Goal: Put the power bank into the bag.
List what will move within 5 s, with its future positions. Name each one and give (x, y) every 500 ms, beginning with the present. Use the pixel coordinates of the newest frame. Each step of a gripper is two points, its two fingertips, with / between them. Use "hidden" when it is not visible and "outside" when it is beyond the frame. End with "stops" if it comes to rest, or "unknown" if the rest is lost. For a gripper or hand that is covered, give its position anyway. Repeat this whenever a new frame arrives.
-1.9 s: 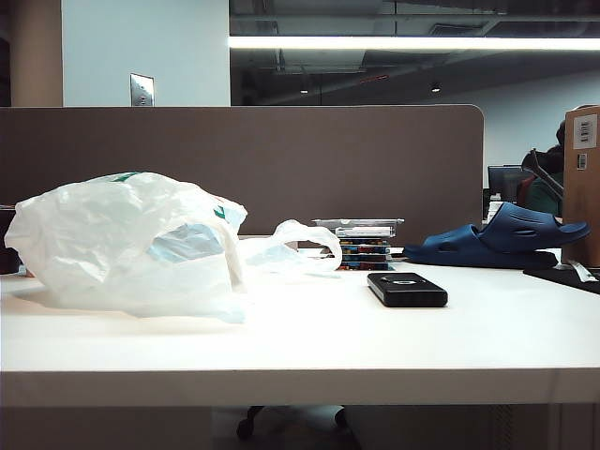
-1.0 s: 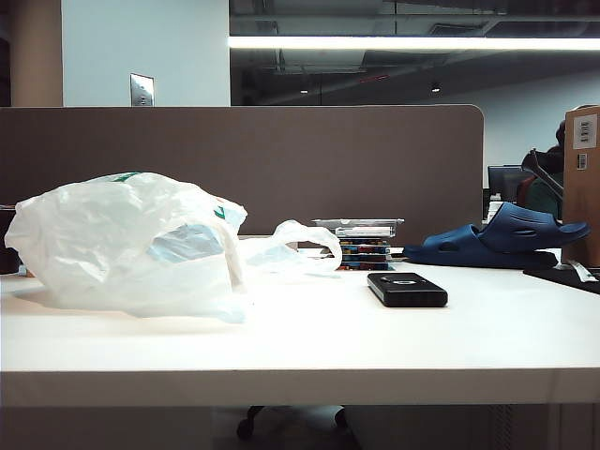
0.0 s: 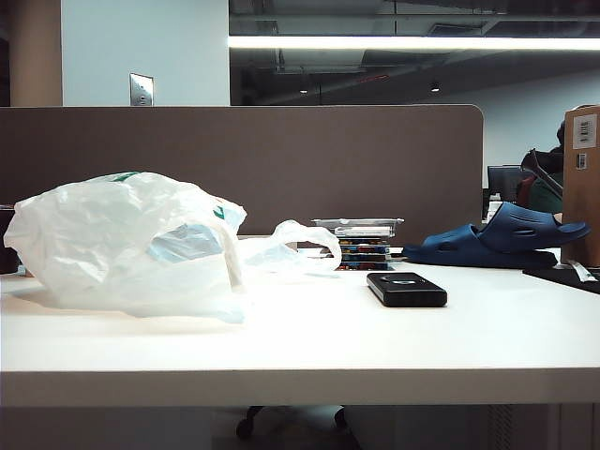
robot's right gripper: outside outside (453, 37)/(521, 64) (417, 117)/(484, 139) (400, 158)/(464, 176) (381, 176)/(444, 192) (372, 239)/(437, 245) (368, 262)/(432, 266) (369, 279)/(432, 280) (366, 288)/(428, 289) (365, 291)/(428, 292)

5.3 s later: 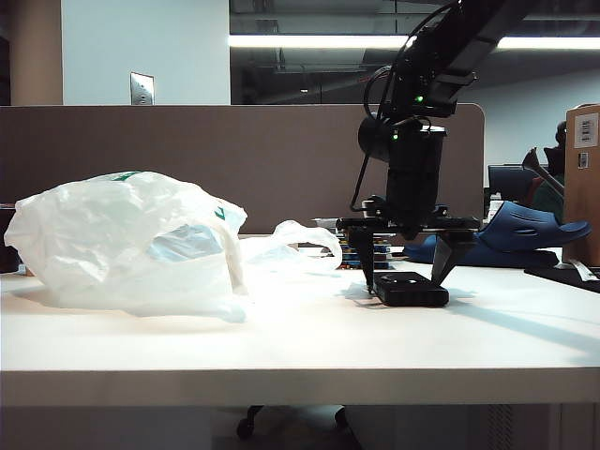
black power bank: (410, 289) (412, 289) (413, 288) (410, 272) (403, 256) (397, 245) (391, 244) stops
robot's left gripper: outside outside outside outside (76, 66)/(111, 60) (185, 82)/(220, 82) (208, 142)/(241, 153) (225, 163)/(252, 187) (227, 193)/(250, 223) (204, 195)/(223, 223) (211, 208)/(213, 210)
robot's right gripper: (368, 293)/(432, 294) (373, 293)/(427, 294) (375, 292)/(424, 293) (373, 272)/(422, 273) (365, 243)/(413, 246) (359, 243)/(407, 247) (355, 242)/(402, 248) stops

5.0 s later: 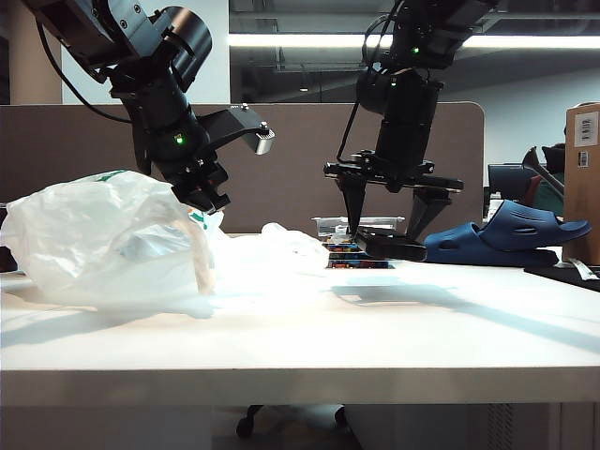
black power bank: (390, 244) (377, 241) (350, 235) (328, 229) (308, 226) (296, 231) (279, 258) (262, 287) stops
white plastic bag: (141, 244) (148, 243) (180, 239) (219, 234) (239, 231) (234, 218) (222, 215) (221, 225) (225, 223) stops
robot's left gripper: (211, 207)/(213, 211) (214, 206)/(214, 206) (253, 178)/(253, 179) (269, 151)/(270, 151) (298, 129)/(299, 129) (301, 120)/(302, 120) (340, 53)/(341, 52) (325, 78)/(326, 77) (313, 91)/(318, 88) (277, 61)/(287, 54) (258, 68)/(273, 62)
robot's right gripper: (353, 241)/(400, 247) (337, 236)/(382, 248) (315, 225)/(358, 244) (292, 216)/(334, 242) (279, 207)/(318, 233) (249, 209)/(281, 240) (220, 256)/(257, 280) (225, 263)/(265, 287) (229, 242)/(281, 270) (259, 231)/(315, 252) (285, 187)/(341, 204)

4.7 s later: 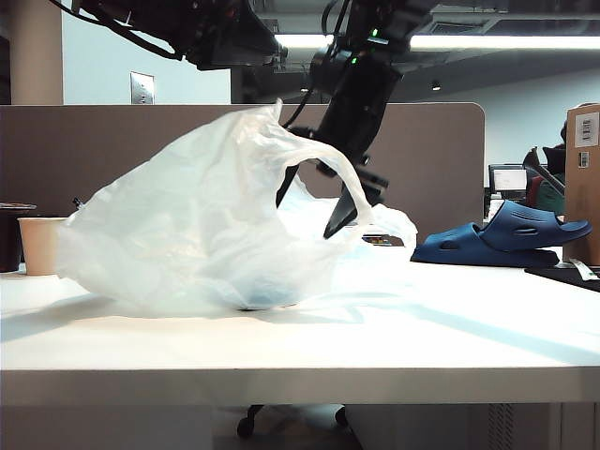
robot's left gripper: (272, 60)/(285, 52) (242, 72)/(265, 69) (180, 32)/(213, 41) (103, 24)/(138, 38) (23, 7)/(61, 10) outside outside outside outside stops
robot's right gripper: (267, 219)/(323, 239) (295, 182)/(352, 197) (332, 176)/(391, 184) (369, 137)/(428, 146) (484, 60)/(509, 63) outside outside outside outside outside outside

